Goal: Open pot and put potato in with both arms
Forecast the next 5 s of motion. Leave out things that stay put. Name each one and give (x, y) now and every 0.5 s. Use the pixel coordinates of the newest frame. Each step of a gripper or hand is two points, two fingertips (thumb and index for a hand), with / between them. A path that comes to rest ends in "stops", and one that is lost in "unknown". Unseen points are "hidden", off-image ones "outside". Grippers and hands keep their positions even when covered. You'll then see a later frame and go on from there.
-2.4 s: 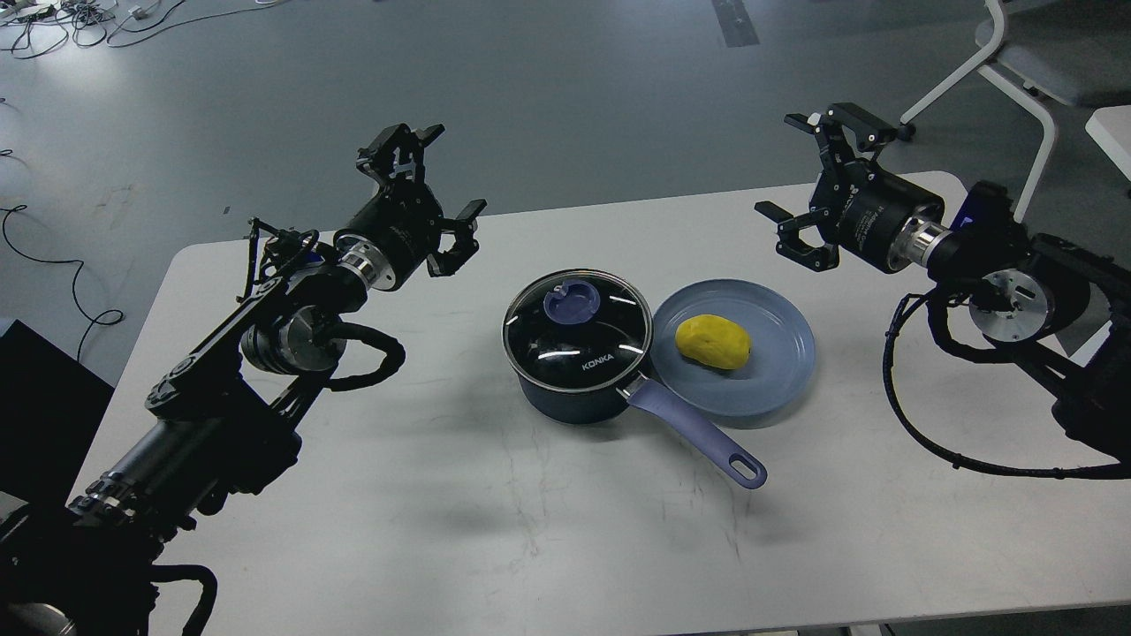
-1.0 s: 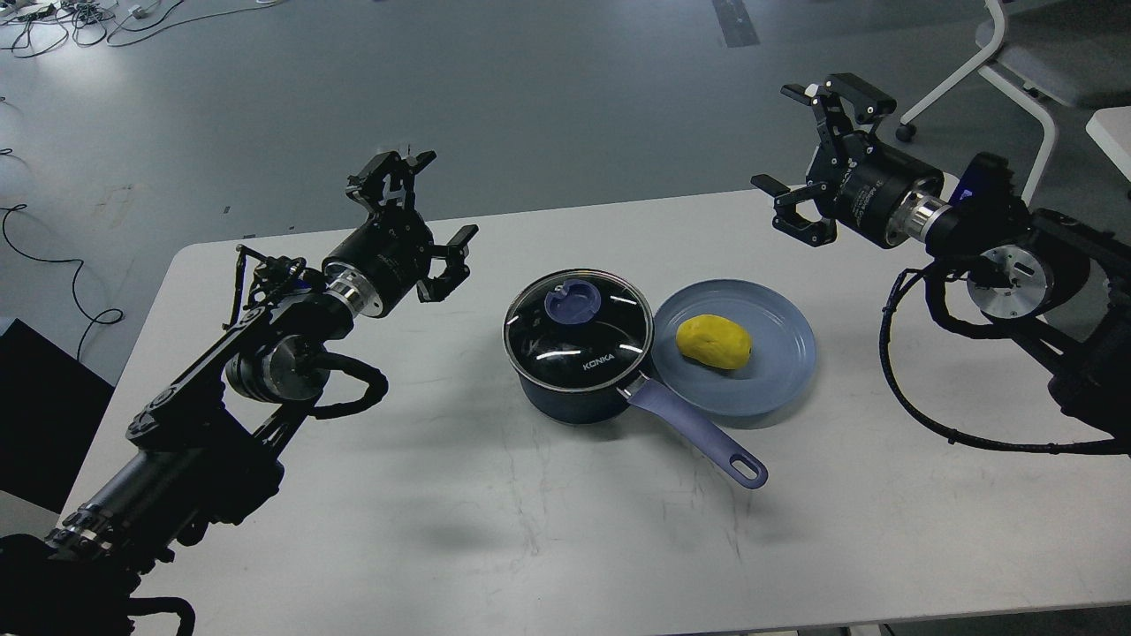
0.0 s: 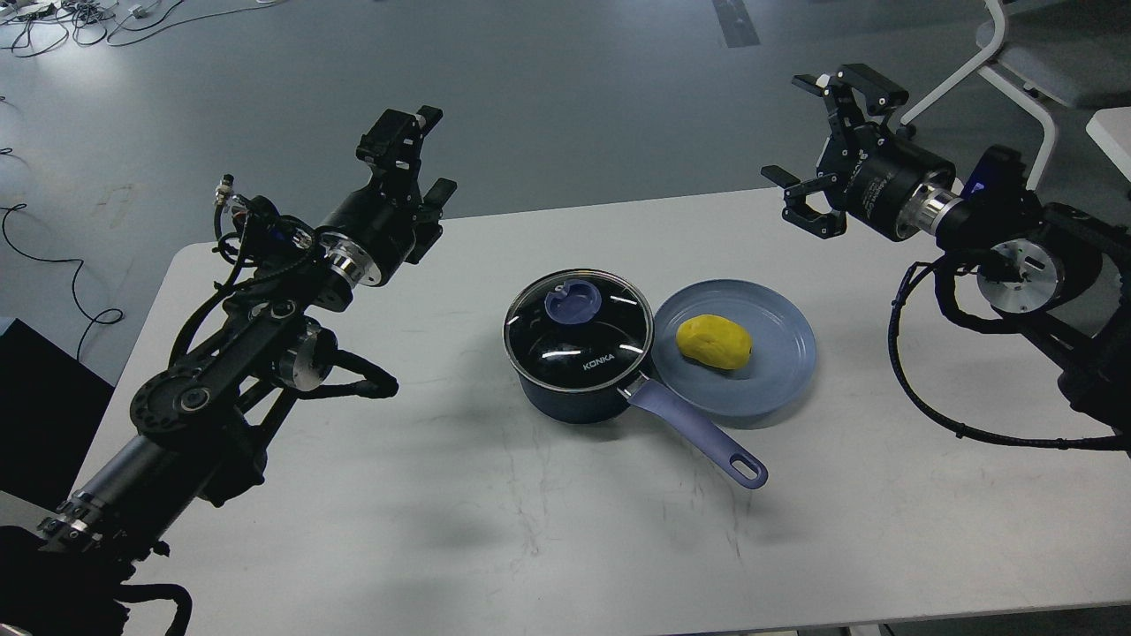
left robot hand: (451, 184)/(438, 113) (535, 130)/(483, 94) (624, 214)/(558, 168) (633, 292)/(579, 228) (611, 320)/(566, 253) (611, 331)/(569, 264) (603, 336)/(562, 272) (599, 337)/(558, 278) (598, 335)/(559, 280) (601, 327)/(566, 279) (604, 318)/(572, 277)
right robot hand: (763, 170)/(795, 79) (795, 192)/(825, 105) (818, 204)/(848, 119) (831, 209)/(859, 125) (835, 211)/(864, 129) (839, 215)/(867, 133) (841, 217)/(869, 136) (846, 221)/(874, 141) (850, 226)/(878, 146) (851, 230)/(878, 151) (852, 235)/(878, 155)
robot's left gripper: (435, 107)/(453, 174) (557, 81)/(496, 80) (629, 241)/(570, 191) (660, 297)/(607, 244) (641, 317)/(590, 266) (634, 326)/(584, 276) (621, 333)/(571, 286) (619, 333)/(569, 289) (623, 328)/(578, 291) (620, 320)/(584, 290) (627, 312)/(592, 286)
robot's right gripper: (793, 79)/(761, 163) (821, 102)/(789, 182) (847, 119)/(815, 196) (860, 124)/(829, 201) (866, 130)/(835, 205) (867, 132)/(837, 207) (868, 133)/(838, 208) (874, 139)/(844, 213) (874, 149)/(846, 223) stops

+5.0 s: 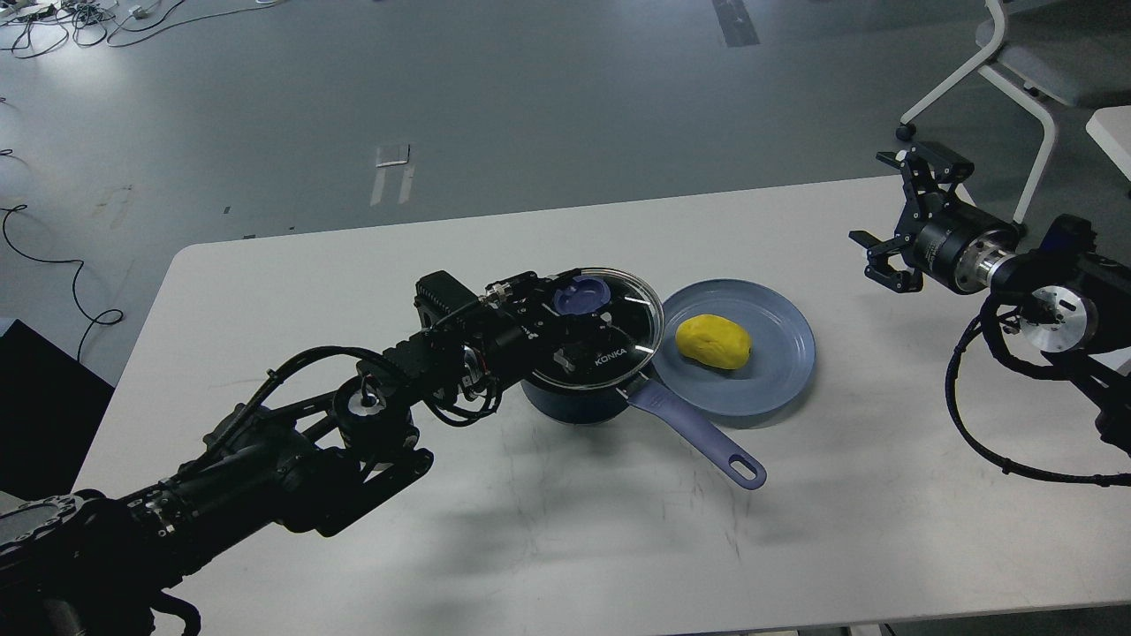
glass lid with blue knob: (590, 327) (555, 265) (434, 283) (382, 361) (382, 391) stops
yellow potato: (712, 341) (712, 341) (712, 341) (712, 341) (712, 341) (712, 341) (712, 341) (712, 341) (714, 339) (711, 329) (708, 318)
left robot hand: (604, 318)/(573, 277) (571, 243)/(531, 212) (451, 259)/(408, 231) (401, 337)/(358, 314) (396, 365)/(344, 346) (389, 249)/(377, 224) (401, 166)/(400, 97) (443, 166)/(444, 87) (428, 165)/(431, 88) (426, 167)/(431, 93) (426, 170)/(432, 98)
right robot hand: (852, 235)/(878, 155) (852, 234)/(878, 155) (852, 234)/(878, 155) (848, 236)/(874, 157) (844, 241)/(869, 163) (835, 221)/(844, 146) (759, 289)/(748, 256) (726, 324)/(769, 285) (712, 357)/(756, 315) (710, 350)/(750, 314) (709, 339)/(746, 309)
robot's left gripper: (627, 312)/(593, 285) (604, 247)/(567, 223) (441, 252)/(403, 229) (409, 355)/(372, 336) (416, 377)/(360, 356) (402, 288)/(349, 289) (383, 62)/(386, 134) (449, 83)/(451, 156) (428, 77)/(429, 147) (424, 89)/(424, 155) (430, 94)/(427, 158)
robot's right gripper: (877, 154)/(850, 227) (878, 155)/(850, 228) (877, 155)/(850, 228) (872, 157)/(845, 229) (865, 164)/(840, 236) (855, 166)/(835, 238) (722, 256)/(768, 262) (728, 332)/(773, 299) (700, 355)/(737, 321) (700, 362)/(726, 338) (691, 366)/(711, 344)

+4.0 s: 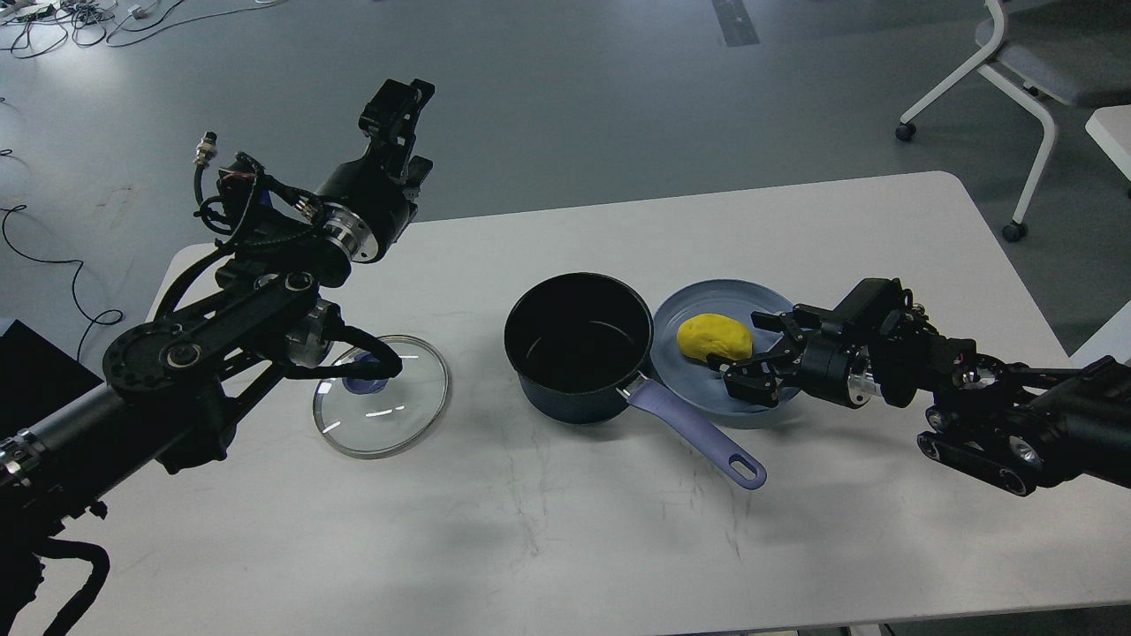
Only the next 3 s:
yellow potato: (714, 339) (711, 328) (708, 317) (709, 281) (584, 286) (611, 346) (573, 351)
left robot hand: (426, 164)/(429, 88) (426, 167)/(431, 94) (426, 170)/(432, 99) (433, 171)/(438, 102) (426, 168)/(433, 99) (428, 168)/(435, 99) (415, 191)/(401, 116)
right robot hand: (710, 360)/(755, 318) (710, 349)/(750, 313) (709, 338)/(746, 309) (710, 304)/(746, 276) (602, 316)/(623, 272) (592, 330)/(624, 270) (650, 151)/(645, 74)
robot's left gripper: (428, 79)/(429, 149) (423, 89)/(422, 155) (430, 94)/(427, 157) (438, 96)/(435, 159) (432, 92)/(429, 156) (433, 93)/(430, 156) (399, 103)/(416, 172)
robot's right gripper: (705, 358)/(740, 326) (699, 362)/(724, 338) (691, 363)/(711, 341) (707, 305)/(727, 282) (589, 314)/(607, 281) (587, 341)/(620, 285) (629, 56)/(645, 121)

